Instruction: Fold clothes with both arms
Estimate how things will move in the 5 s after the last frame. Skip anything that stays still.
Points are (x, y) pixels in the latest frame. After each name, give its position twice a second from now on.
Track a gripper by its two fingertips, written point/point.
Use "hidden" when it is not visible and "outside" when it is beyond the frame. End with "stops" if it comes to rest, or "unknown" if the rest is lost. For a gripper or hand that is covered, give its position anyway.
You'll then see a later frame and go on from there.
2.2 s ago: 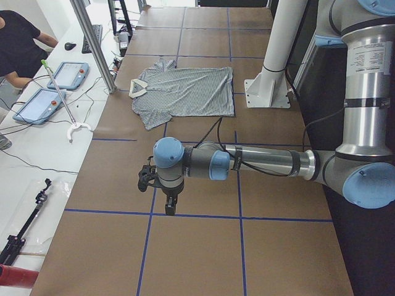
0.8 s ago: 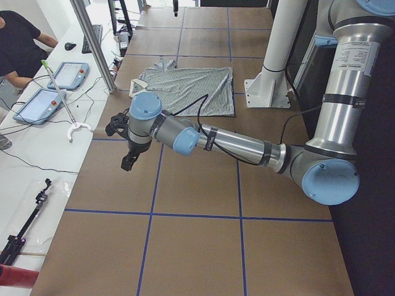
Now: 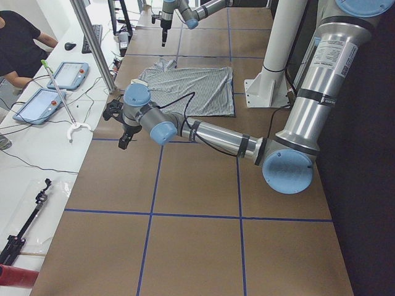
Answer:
robot's left gripper: (125, 148)/(135, 132) (131, 135)/(138, 120) (131, 132)/(138, 117) (131, 131)/(138, 115) (131, 129)/(138, 114) (130, 128)/(137, 113) (129, 129)/(136, 114) (129, 130)/(137, 115) (131, 128)/(138, 113) (144, 122)/(146, 108) (149, 129)/(149, 117)
robot's right gripper: (164, 46)/(164, 41) (160, 56)/(160, 50) (161, 61)/(161, 55) (162, 62)/(162, 56) (162, 61)/(162, 60) (162, 59)/(162, 59) (161, 63)/(161, 63) (156, 74)/(156, 74) (156, 78)/(156, 74) (162, 70)/(162, 63) (168, 58)/(169, 51)

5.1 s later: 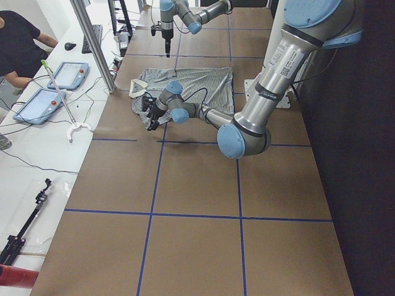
robot's left gripper: (149, 130)/(149, 118) (149, 133)/(149, 121) (148, 132)/(148, 122) (147, 128)/(147, 125) (147, 123)/(147, 123) (149, 102)/(149, 102) (151, 90)/(151, 90) (151, 90)/(151, 88) (161, 91)/(160, 80) (177, 99)/(176, 87) (185, 99)/(185, 87)
robot's right gripper: (168, 58)/(169, 51) (169, 59)/(170, 52) (169, 59)/(169, 52) (168, 59)/(168, 52) (168, 59)/(168, 52) (168, 58)/(168, 52) (168, 56)/(169, 50) (168, 55)/(169, 49) (172, 56)/(172, 50) (195, 64)/(197, 58) (214, 70)/(216, 63)

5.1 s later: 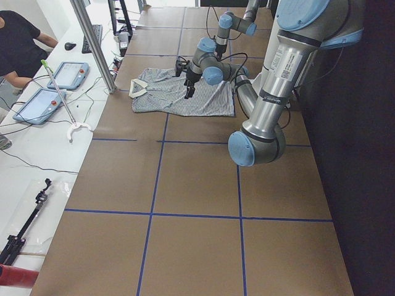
robot's left gripper: (186, 99)/(185, 87) (187, 99)/(186, 87) (186, 97)/(186, 85) (186, 97)/(186, 85) (186, 97)/(186, 85) (186, 97)/(186, 85) (199, 101)/(196, 89) (224, 113)/(218, 102) (233, 118)/(226, 108) (234, 118)/(228, 109) (231, 116)/(230, 113)
robot's right gripper: (215, 70)/(217, 64) (223, 73)/(225, 66) (226, 73)/(228, 65) (226, 73)/(228, 66) (227, 72)/(228, 69) (227, 71)/(227, 70) (227, 69)/(227, 69) (226, 67)/(226, 67) stops

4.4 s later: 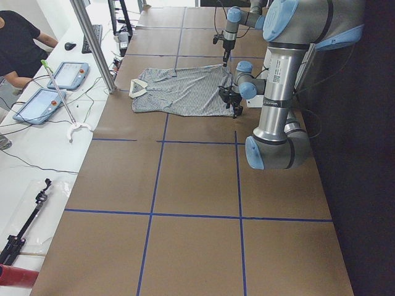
striped polo shirt: (183, 91) (183, 91) (183, 90) (185, 89) (189, 88) (191, 90) (193, 92) (193, 93) (189, 93) (185, 93) (184, 92)
robot's left gripper: (234, 118)/(228, 109) (232, 117)/(229, 113) (231, 113)/(230, 113) (233, 105)/(233, 105) (246, 95)/(246, 95) (257, 92)/(257, 91) (244, 93)/(244, 93) (216, 97)/(216, 97) (194, 100)/(194, 100) (176, 111)/(176, 110) (171, 118)/(171, 118)
robot's right gripper: (224, 67)/(224, 67) (224, 66)/(224, 66) (223, 65)/(223, 65) (225, 62)/(225, 62) (235, 56)/(235, 56) (244, 53)/(244, 53) (226, 55)/(226, 55) (202, 58)/(203, 58) (184, 58)/(185, 58) (174, 63)/(174, 63) (166, 63)/(166, 63)

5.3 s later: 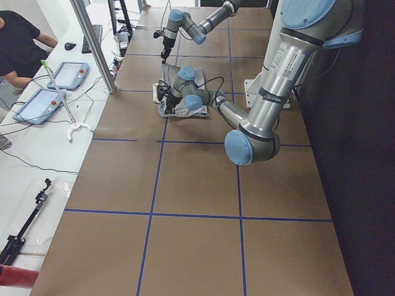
robot's left gripper: (167, 114)/(167, 114) (157, 113)/(156, 113) (157, 115)/(157, 115) (157, 112)/(157, 112) (157, 112)/(157, 106) (158, 112)/(158, 100) (160, 107)/(159, 95) (161, 106)/(159, 93) stops
robot's right gripper: (163, 64)/(164, 64) (163, 65)/(164, 65) (163, 65)/(163, 65) (161, 65)/(161, 65) (161, 66)/(163, 63) (167, 62)/(170, 59) (184, 67)/(187, 62) (193, 72)/(195, 67) (198, 73)/(200, 67) (200, 75)/(202, 69) (200, 73)/(201, 72)

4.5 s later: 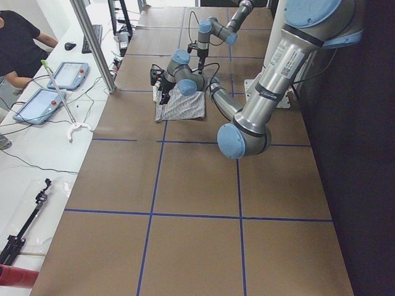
striped polo shirt: (180, 95) (186, 91) (191, 87) (198, 83) (209, 79) (220, 76) (219, 76) (218, 76) (218, 76) (218, 76) (213, 79)
robot's left gripper: (161, 104)/(160, 92) (161, 104)/(160, 92) (161, 103)/(160, 91) (162, 104)/(160, 91) (162, 105)/(161, 93) (179, 105)/(175, 92) (213, 102)/(206, 92) (223, 103)/(216, 94) (226, 104)/(219, 95) (226, 102)/(222, 97) (223, 98)/(223, 98)
robot's right gripper: (200, 75)/(202, 70) (200, 73)/(200, 72) (205, 69)/(205, 68) (230, 63)/(230, 62) (250, 61)/(250, 60) (245, 63)/(247, 58) (228, 60)/(232, 56) (224, 59)/(228, 56) stops

